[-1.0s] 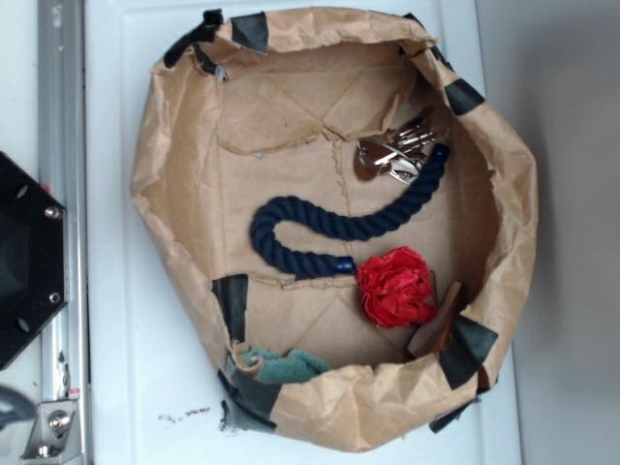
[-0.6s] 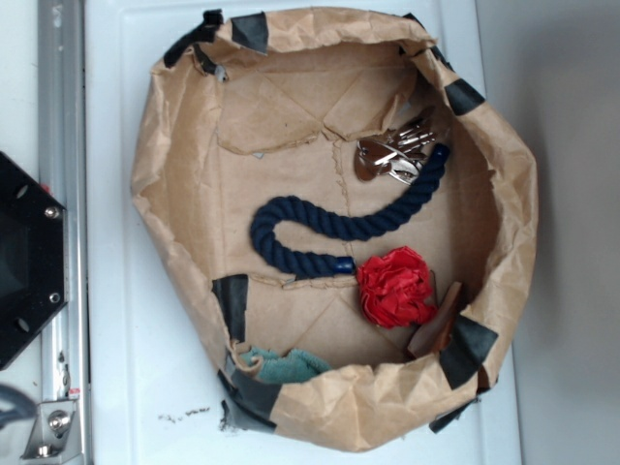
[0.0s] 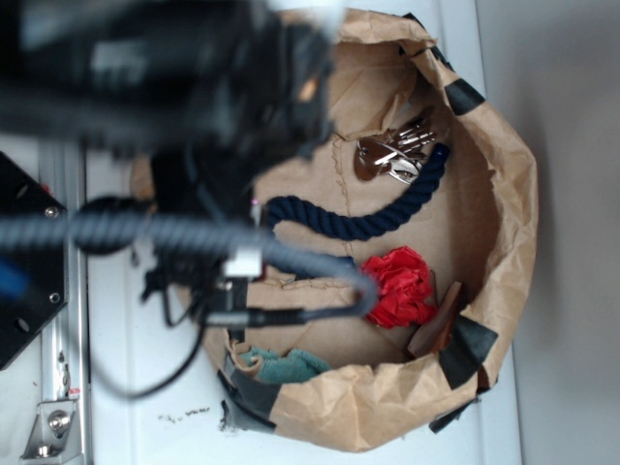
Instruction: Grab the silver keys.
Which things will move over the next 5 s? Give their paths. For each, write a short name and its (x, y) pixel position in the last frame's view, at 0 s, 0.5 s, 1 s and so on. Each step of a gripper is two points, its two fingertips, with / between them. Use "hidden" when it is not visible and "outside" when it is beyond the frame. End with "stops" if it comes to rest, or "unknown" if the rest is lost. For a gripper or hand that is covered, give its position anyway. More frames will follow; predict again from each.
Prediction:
black robot gripper: (228, 218)/(228, 131) (258, 211)/(262, 123) (360, 199)/(383, 131) (356, 192)/(379, 131) (386, 174)/(411, 118) (384, 171)/(407, 118) (383, 171)/(405, 119) (383, 165)/(399, 127) (386, 155)/(393, 139) (343, 148)/(351, 132) (273, 138)/(281, 120)

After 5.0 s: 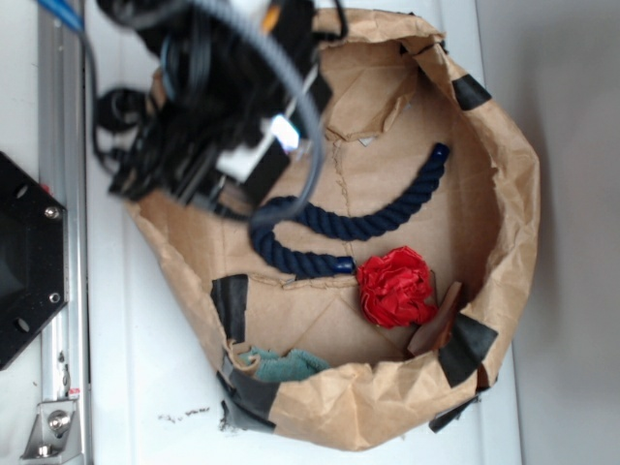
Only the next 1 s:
black robot gripper: (273, 138)/(281, 120) (316, 146)/(322, 128) (320, 157)/(325, 138)

